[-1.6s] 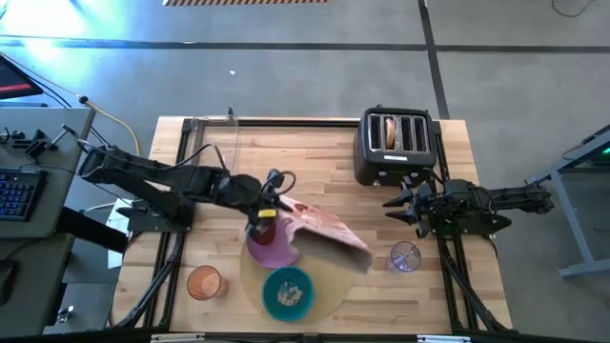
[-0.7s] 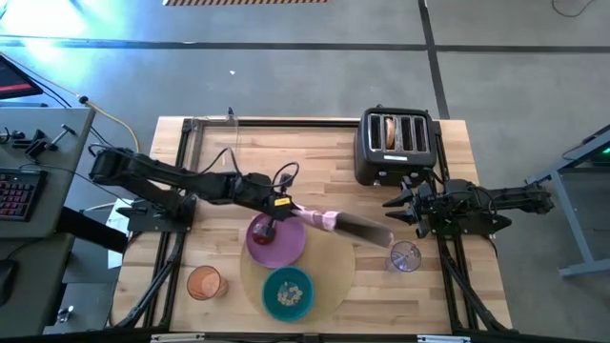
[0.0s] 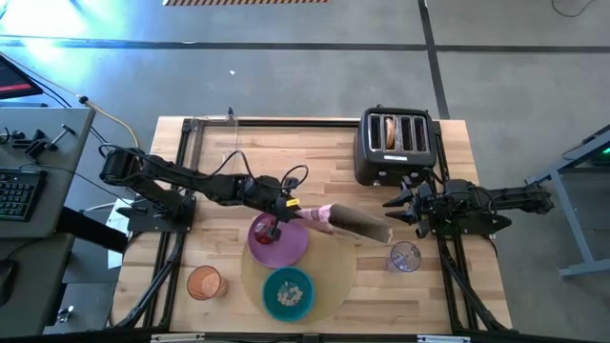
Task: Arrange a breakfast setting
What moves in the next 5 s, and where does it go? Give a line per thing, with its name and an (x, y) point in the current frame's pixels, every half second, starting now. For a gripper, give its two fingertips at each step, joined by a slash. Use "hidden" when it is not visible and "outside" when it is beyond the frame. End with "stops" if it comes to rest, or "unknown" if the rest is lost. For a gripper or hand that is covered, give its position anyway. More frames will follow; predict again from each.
pink cereal bag: (341, 223) (341, 221) (340, 220) (342, 215) (345, 202) (348, 190) (347, 185) (345, 178) (345, 178) (345, 174) (344, 171)
robot's left gripper: (307, 216)/(307, 217) (305, 213)/(305, 215) (304, 213)/(304, 214) (308, 212)/(308, 213) (312, 205)/(312, 206) (315, 197)/(315, 197) (314, 192)/(314, 192) (317, 186)/(317, 186) stops
robot's right gripper: (386, 214)/(383, 207) (386, 214)/(383, 207) (386, 214)/(383, 207) (384, 209)/(383, 202) (383, 203)/(382, 196) (383, 203)/(382, 196) (383, 203)/(382, 196) (383, 203)/(382, 195) (384, 208)/(382, 191) (384, 207)/(382, 188) (386, 200)/(384, 183)

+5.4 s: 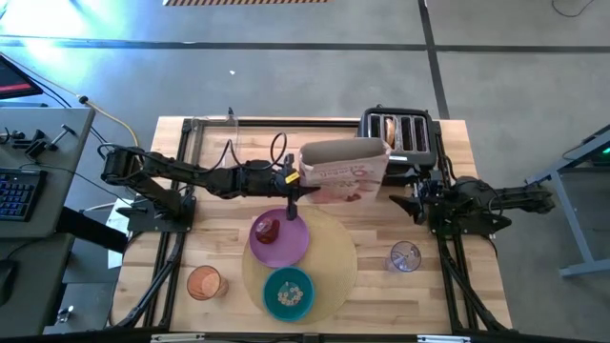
pink cereal bag: (343, 171) (341, 169) (340, 169) (340, 169) (339, 169) (341, 171) (347, 166) (351, 164) stops
robot's left gripper: (321, 188)/(321, 188) (322, 187)/(322, 187) (322, 186)/(322, 186) (323, 185)/(323, 185) (323, 185)/(323, 185) (323, 185)/(323, 185) (324, 180)/(324, 180) (324, 175)/(324, 175) (324, 174)/(324, 174) (324, 175)/(324, 176) (321, 170)/(322, 177)
robot's right gripper: (390, 195)/(387, 178) (384, 192)/(384, 173) (367, 193)/(369, 173) (350, 195)/(352, 176) (353, 189)/(355, 176) (354, 192)/(354, 183) (354, 199)/(354, 185) (354, 204)/(354, 190) (354, 201)/(354, 191) (355, 199)/(356, 189) (361, 198)/(361, 189)

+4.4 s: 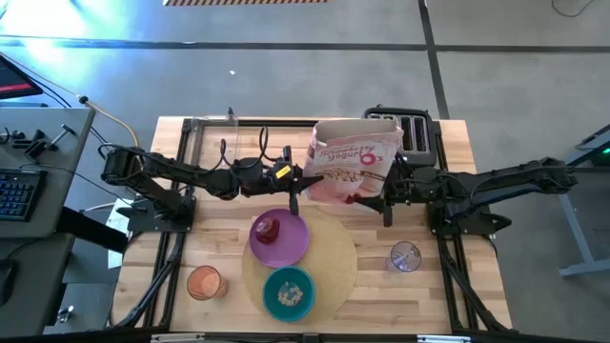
pink cereal bag: (353, 162) (354, 162) (356, 161) (357, 162) (354, 168) (350, 174) (342, 197) (333, 223) (325, 245) stops
robot's left gripper: (324, 174)/(324, 174) (323, 172)/(324, 177) (312, 180)/(313, 186) (309, 182)/(309, 188) (303, 185)/(304, 191) (287, 167)/(288, 173) (279, 157)/(280, 163) (276, 145)/(278, 150) stops
robot's right gripper: (355, 200)/(355, 190) (360, 198)/(360, 189) (365, 197)/(365, 188) (369, 195)/(369, 186) (371, 203)/(370, 193) (372, 197)/(371, 185) (366, 201)/(365, 190) (363, 220)/(360, 210) (357, 219)/(353, 212) (349, 217)/(345, 214) (348, 216)/(343, 215)

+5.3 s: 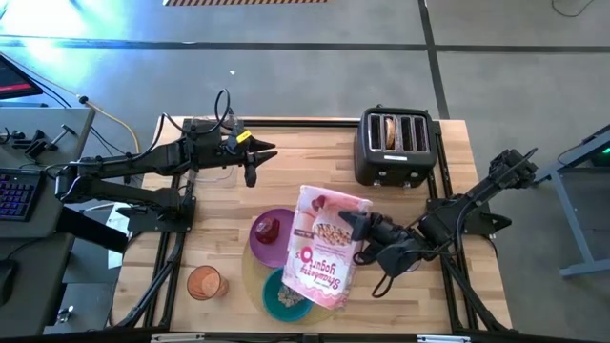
pink cereal bag: (325, 247) (325, 248) (322, 248) (321, 249) (323, 250) (324, 251) (326, 252) (318, 252) (312, 243) (314, 220) (317, 215)
robot's left gripper: (276, 147)/(277, 152) (276, 147)/(277, 152) (276, 147)/(277, 152) (276, 147)/(277, 152) (276, 147)/(277, 152) (276, 147)/(277, 152) (276, 147)/(277, 152) (276, 147)/(277, 152) (276, 147)/(277, 152) (271, 136)/(273, 141) (268, 131)/(271, 135)
robot's right gripper: (347, 214)/(342, 213) (345, 214)/(340, 215) (340, 217)/(335, 218) (339, 217)/(335, 218) (343, 217)/(338, 216) (349, 217)/(344, 214) (351, 224)/(346, 220) (350, 227)/(347, 220) (351, 233)/(350, 223) (346, 234)/(348, 223) (342, 232)/(344, 225)

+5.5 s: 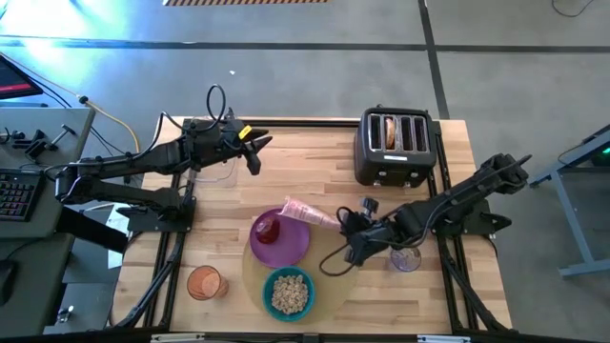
pink cereal bag: (316, 214) (317, 209) (318, 204) (315, 178) (312, 152) (309, 131) (307, 127) (305, 122) (303, 119) (301, 120) (298, 122)
robot's left gripper: (269, 132)/(272, 137) (269, 132)/(272, 137) (269, 132)/(272, 137) (258, 122)/(262, 127) (248, 128)/(251, 134) (248, 132)/(250, 138) stops
robot's right gripper: (340, 233)/(342, 227) (342, 228)/(342, 228) (342, 218)/(342, 218) (339, 190)/(339, 190) (331, 163)/(331, 163) (321, 158)/(321, 158) (314, 154)/(314, 154) (311, 147)/(311, 147) (310, 144)/(310, 144) (307, 149)/(307, 149) (304, 151)/(304, 151)

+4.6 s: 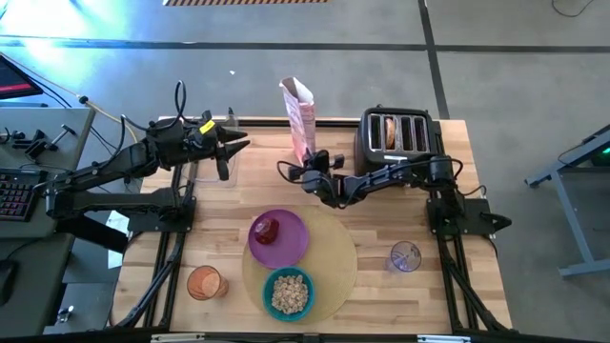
robot's left gripper: (248, 135)/(250, 141) (248, 135)/(250, 141) (248, 135)/(250, 141) (248, 135)/(250, 141) (248, 135)/(250, 141) (248, 138)/(249, 144) (248, 151)/(249, 157) stops

